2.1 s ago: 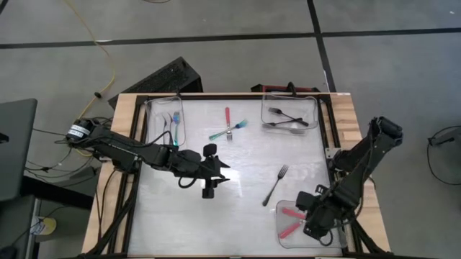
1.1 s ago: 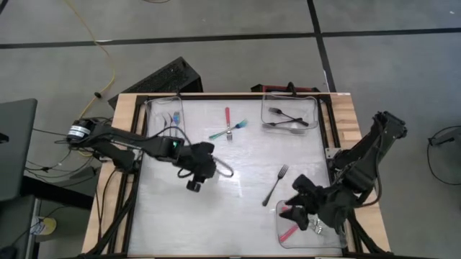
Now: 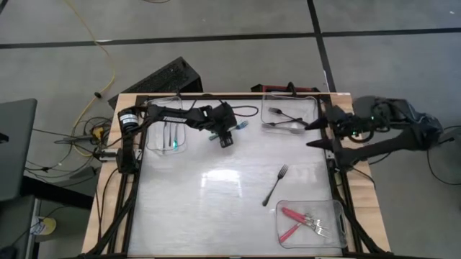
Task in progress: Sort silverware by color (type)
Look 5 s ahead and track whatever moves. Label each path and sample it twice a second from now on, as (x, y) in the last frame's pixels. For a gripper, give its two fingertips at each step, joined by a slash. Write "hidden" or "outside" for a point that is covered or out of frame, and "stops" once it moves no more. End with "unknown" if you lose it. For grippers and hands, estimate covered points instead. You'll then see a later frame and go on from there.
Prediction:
iridescent blue fork: (229, 131) (230, 134) (230, 138) (230, 139) (230, 139) (230, 139) (229, 139) (229, 141) (228, 142) (228, 145) (229, 135)
robot's left gripper: (227, 128)/(232, 132) (226, 134)/(232, 137) (232, 138)/(237, 141) (236, 126)/(241, 130) (230, 135)/(235, 139) (226, 140)/(229, 144) (233, 136)/(233, 136) (240, 134)/(241, 136) (237, 143)/(240, 150) (231, 147)/(233, 150) (244, 144)/(244, 144)
robot's right gripper: (305, 146)/(303, 130) (302, 144)/(298, 128) (299, 144)/(295, 128) (296, 144)/(292, 129) (293, 144)/(289, 129) (291, 143)/(287, 128) (290, 142)/(287, 127) (288, 140)/(287, 126) (287, 139)/(285, 124) stops

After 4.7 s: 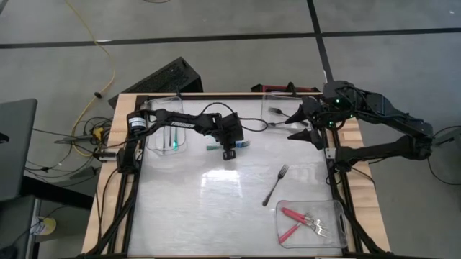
iridescent blue fork: (228, 146) (230, 128) (216, 121) (191, 120) (171, 121) (170, 127) (169, 131) stops
clear plastic container: (311, 224) (311, 224) (311, 224) (311, 224) (311, 224) (311, 224) (311, 224) (313, 228) (308, 233) (305, 226) (305, 226)
red-handled fork: (296, 227) (296, 227) (296, 227) (296, 227) (296, 227) (296, 227) (296, 227) (299, 228) (297, 226) (290, 219) (290, 219)
red-handled fork: (304, 219) (304, 219) (304, 219) (304, 219) (304, 219) (304, 219) (304, 219) (305, 223) (300, 230) (293, 224) (293, 224)
red-handled fork: (304, 222) (304, 222) (304, 222) (304, 222) (304, 222) (304, 222) (304, 222) (304, 227) (294, 237) (288, 230) (288, 230)
robot's left gripper: (232, 149)/(232, 149) (248, 131)/(248, 131) (213, 112)/(213, 112) (183, 111)/(183, 111) (174, 113)/(174, 113) (170, 117)/(174, 117) (188, 126)/(191, 129) (197, 146)/(198, 151) (197, 156)/(197, 161) (199, 164)/(199, 169) (203, 175)/(202, 181)
robot's right gripper: (287, 138)/(285, 123) (286, 137)/(284, 123) (271, 134)/(270, 121) (239, 134)/(238, 122) (234, 155)/(234, 145) (241, 162)/(242, 152) (277, 187)/(274, 174) (283, 193)/(276, 183) (281, 185)/(278, 176) (288, 220)/(288, 209) (290, 224)/(286, 213)

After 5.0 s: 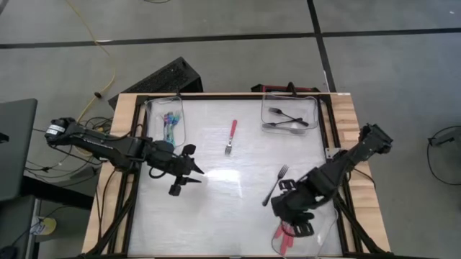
black fork: (275, 185) (275, 185) (275, 185) (275, 185) (275, 185) (272, 166) (274, 133) (286, 107) (288, 104) (289, 111) (288, 117)
robot's left gripper: (203, 175)/(202, 181) (200, 180)/(200, 186) (202, 168)/(203, 174) (202, 159)/(204, 164) stops
robot's right gripper: (290, 224)/(286, 213) (281, 189)/(274, 182) (282, 182)/(277, 177) (280, 188)/(275, 183) (278, 186)/(276, 183) (271, 177)/(271, 177) (270, 132)/(270, 132) (283, 107)/(283, 107) (286, 105)/(286, 104) (287, 112)/(287, 112) (291, 116)/(292, 113)

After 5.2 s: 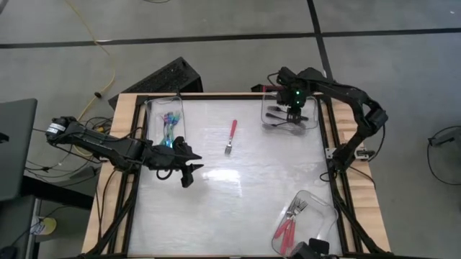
clear plastic container: (305, 226) (305, 226) (305, 226) (303, 224) (295, 217) (286, 210) (284, 208) (291, 213) (299, 217) (302, 220) (302, 222)
red-handled fork: (290, 219) (290, 219) (290, 219) (289, 218) (281, 212) (273, 205) (271, 203) (278, 207) (286, 211) (289, 213) (290, 214)
red-handled fork: (293, 224) hidden hidden hidden hidden hidden (279, 198) (286, 203) (293, 208) (297, 211) (297, 212)
red-handled fork: (288, 230) (288, 230) (288, 230) (287, 228) (284, 218) (280, 207) (280, 203) (287, 207) (295, 212) (298, 215) (299, 216)
robot's left gripper: (202, 159)/(204, 163) (202, 155)/(205, 160) (205, 154)/(206, 160) (213, 165)/(213, 171) (212, 167)/(213, 173) (212, 167)/(213, 172) (212, 166)/(213, 171) stops
robot's right gripper: (291, 116)/(292, 111) (287, 145)/(288, 141) (304, 235)/(304, 234) (292, 241)/(292, 241) (275, 225)/(275, 225) (275, 196)/(275, 196) (289, 194)/(289, 194) (306, 214)/(306, 214) (319, 234)/(319, 234) (331, 249)/(331, 249) (336, 248)/(336, 248)

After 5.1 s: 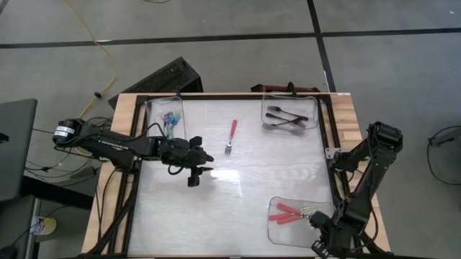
clear plastic container: (303, 222) (316, 233) (315, 234) (315, 235) (315, 235) (315, 235) (315, 235) (314, 234) (311, 230) (307, 222) (305, 218)
red-handled fork: (290, 214) (301, 234) (305, 234) (306, 233) (307, 232) (307, 231) (307, 231) (307, 231) (306, 228) (303, 222) (301, 219)
red-handled fork: (297, 212) (306, 240) (309, 242) (308, 242) (308, 242) (308, 241) (308, 241) (307, 241) (302, 237) (298, 227) (296, 224)
red-handled fork: (299, 217) (300, 240) (301, 241) (300, 240) (300, 240) (300, 239) (300, 239) (299, 238) (295, 234) (291, 223) (290, 220)
robot's right gripper: (336, 248)/(336, 248) (341, 231)/(341, 231) (335, 236)/(335, 236) (311, 218)/(311, 218) (323, 208)/(323, 208) (332, 212)/(332, 212) (309, 229)/(309, 229) (287, 235)/(287, 235) (278, 221)/(278, 221) (283, 202)/(283, 202) (283, 196)/(283, 196)

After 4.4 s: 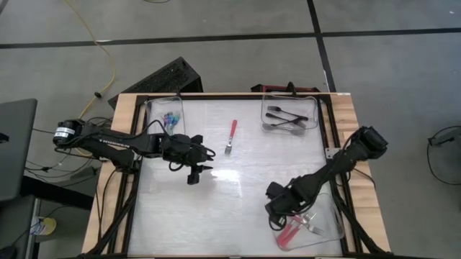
red-handled fork: (231, 137) hidden hidden hidden (231, 137) (237, 139) (232, 140) (220, 141) (208, 141) (211, 145) (218, 150)
clear plastic container: (307, 222) (305, 219) (304, 216) stops
red-handled fork: (303, 222) (301, 219) (299, 216) stops
robot's left gripper: (213, 162)/(214, 167) (213, 162)/(214, 167) (225, 140)/(228, 144) (233, 134)/(238, 137) (231, 141)/(239, 144) (231, 144)/(236, 146) (229, 135)/(230, 136) (198, 123)/(198, 123) (194, 131)/(194, 131) (209, 146)/(209, 146) (213, 145)/(213, 145)
robot's right gripper: (282, 206)/(282, 206) (283, 194)/(283, 194) (287, 174)/(287, 174) (293, 155)/(293, 155) (295, 141)/(295, 141) (293, 136)/(293, 136) (289, 135)/(289, 134) (275, 131)/(275, 131) (258, 141)/(258, 141) (227, 145)/(230, 141) (221, 158)/(226, 155)

